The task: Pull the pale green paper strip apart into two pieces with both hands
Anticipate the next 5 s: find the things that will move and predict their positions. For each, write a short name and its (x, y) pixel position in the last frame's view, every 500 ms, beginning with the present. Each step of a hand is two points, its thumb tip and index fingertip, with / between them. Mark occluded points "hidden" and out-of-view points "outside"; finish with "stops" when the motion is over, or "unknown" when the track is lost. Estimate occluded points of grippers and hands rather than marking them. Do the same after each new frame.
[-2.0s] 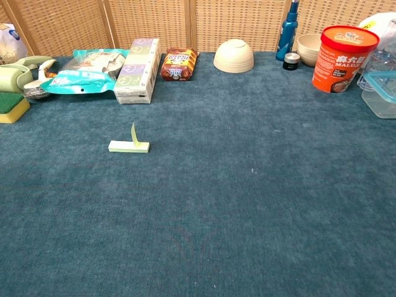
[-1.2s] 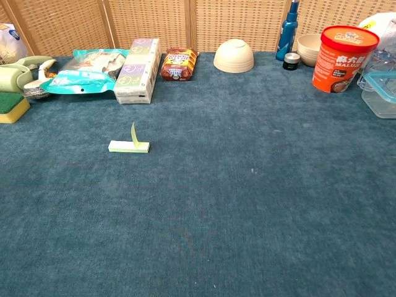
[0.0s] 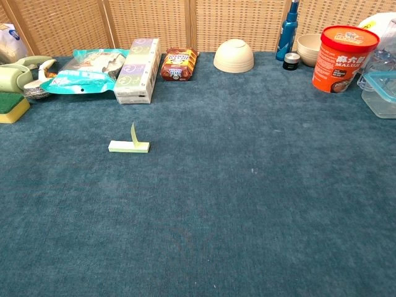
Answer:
pale green sticky note pad: (129, 147) (129, 147) (129, 147) (129, 147) (129, 147) (129, 147) (129, 147) (129, 146) (129, 147) (127, 141) (113, 114)
pale green paper strip: (136, 137) (136, 137) (136, 137) (136, 137) (136, 137) (136, 137) (136, 137) (136, 137) (134, 138) (132, 131) (115, 101)
left robot hand: outside (4, 118)/(30, 87) (27, 125)/(44, 105) (63, 138)/(76, 120) (97, 146)/(108, 129) (111, 151)/(119, 137) (113, 154)/(120, 140) (117, 150)/(124, 137) (117, 152)/(121, 141) (115, 146)/(119, 134) (100, 119)/(105, 106)

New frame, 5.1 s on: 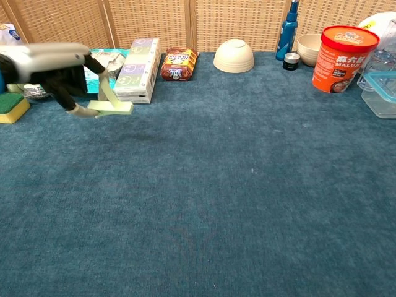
pale green sticky note pad: (110, 108) (90, 93) (85, 92) (97, 80) (123, 78) (164, 75) (196, 74) (212, 76) (221, 78) (227, 80) (230, 81)
pale green paper strip: (111, 95) (89, 77) (83, 74) (93, 58) (122, 54) (167, 51) (203, 52) (220, 56) (230, 58) (237, 60) (241, 62)
left robot hand: (97, 113)/(103, 101) (75, 100)/(82, 85) (68, 97)/(77, 81) (79, 85)/(89, 69) (103, 82)/(115, 67) (142, 78)/(154, 64) (175, 76)/(185, 64) (191, 78)/(201, 65) (200, 80)/(210, 67) (206, 81)/(216, 69) (210, 82)/(220, 70)
right robot hand: outside outside (389, 101)/(372, 33) (354, 74)/(336, 23) (320, 77)/(297, 32) (307, 79)/(283, 38) (314, 75)/(290, 36) (306, 69)/(283, 30) (283, 57)/(263, 28) (271, 53)/(255, 32) (267, 54)/(255, 40)

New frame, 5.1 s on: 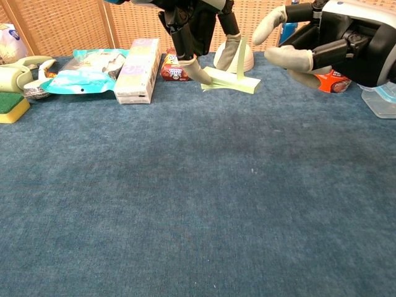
pale green sticky note pad: (231, 81) (233, 80) (234, 84) (235, 83) (236, 82) (234, 83) (233, 83) (233, 83) (229, 83) (219, 82) (197, 85)
pale green paper strip: (241, 62) (241, 61) (244, 66) (245, 64) (246, 63) (247, 64) (248, 66) (248, 66) (248, 66) (251, 65) (262, 68)
left robot hand: (210, 82)/(220, 70) (213, 81)/(222, 69) (213, 85)/(223, 73) (215, 84)/(224, 72) (216, 84)/(225, 71) (214, 84)/(224, 71) (212, 84)/(222, 72) (212, 85)/(222, 73) (209, 87)/(218, 74) (200, 90)/(209, 77) (179, 92)/(187, 79)
right robot hand: (266, 54)/(255, 41) (261, 58)/(248, 46) (259, 56)/(243, 42) (254, 62)/(238, 46) (252, 62)/(238, 49) (253, 59)/(243, 50) (254, 57)/(248, 51) (251, 58)/(251, 53) (252, 60)/(252, 54) (257, 61)/(255, 54) (270, 63)/(267, 56)

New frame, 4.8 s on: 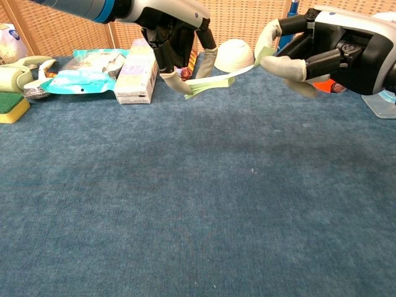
pale green sticky note pad: (210, 84) (178, 88) (140, 95) (131, 101) (133, 104) (126, 133) (124, 140) stops
pale green paper strip: (252, 66) (276, 72) (291, 107) (286, 151) (285, 159) stops
left robot hand: (191, 92)/(199, 79) (162, 92)/(170, 80) (125, 97)/(132, 86) (116, 103)/(123, 92) (118, 106)/(125, 94) (122, 109)/(127, 94) (114, 77)/(111, 82) (62, 48)/(63, 72) (16, 45)/(21, 67) outside outside
right robot hand: (262, 62)/(259, 56) (283, 64)/(279, 57) (301, 85)/(280, 57) (317, 93)/(296, 47) (332, 81)/(314, 33) (340, 71)/(323, 22) (347, 62)/(331, 13) (353, 60)/(335, 9) (355, 64)/(337, 11) outside outside

